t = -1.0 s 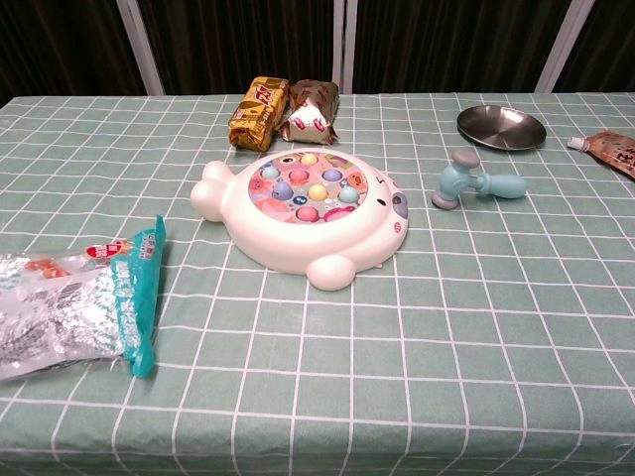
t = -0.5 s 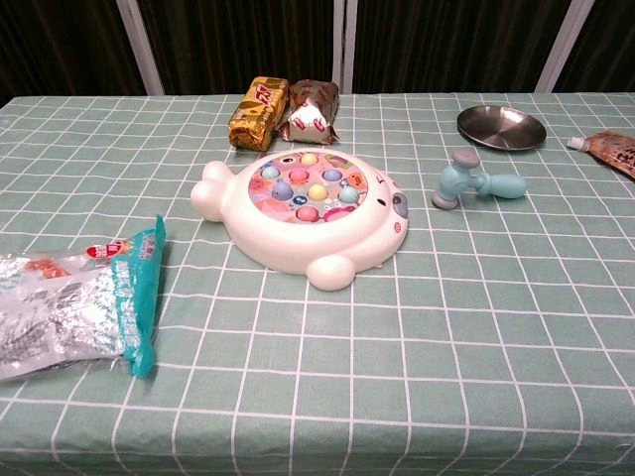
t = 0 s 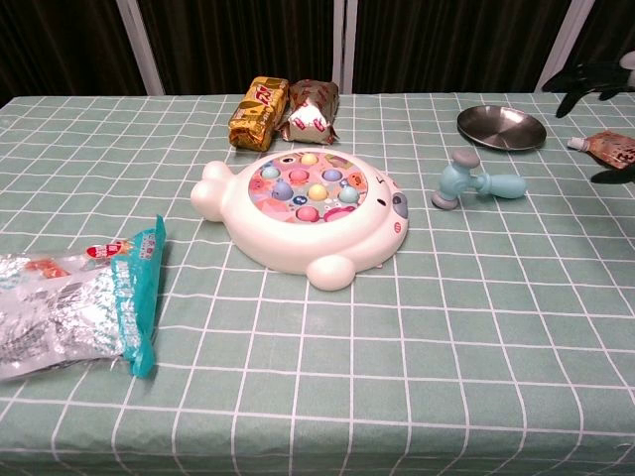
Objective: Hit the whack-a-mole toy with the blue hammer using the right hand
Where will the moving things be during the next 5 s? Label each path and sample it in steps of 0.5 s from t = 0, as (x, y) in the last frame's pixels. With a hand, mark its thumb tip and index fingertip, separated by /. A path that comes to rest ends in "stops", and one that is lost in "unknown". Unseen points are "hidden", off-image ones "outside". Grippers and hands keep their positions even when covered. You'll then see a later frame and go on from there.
blue toy hammer: (474, 182) (474, 182) (474, 182) (474, 182) (474, 183) (469, 181) (474, 140) (396, 149) (370, 133) (345, 151) (319, 156)
right robot hand: (592, 179)/(558, 116) (508, 187)/(482, 148) (477, 192)/(462, 160) (475, 188)/(464, 166) (472, 188)/(464, 170) (466, 187)/(462, 172) (472, 147)/(458, 121) (394, 154)/(368, 127) (368, 140)/(341, 112) (343, 157)/(315, 130) (317, 163)/(288, 136)

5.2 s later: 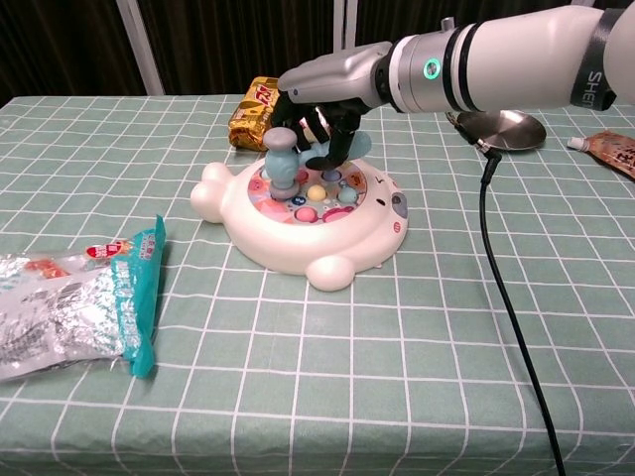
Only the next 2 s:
blue toy hammer: (309, 157) (375, 131) (459, 161) (469, 186) (469, 185)
right robot hand: (307, 164)/(277, 137) (372, 138)/(350, 110) (457, 167)/(442, 139) (469, 190)/(450, 168) (472, 186)/(446, 170)

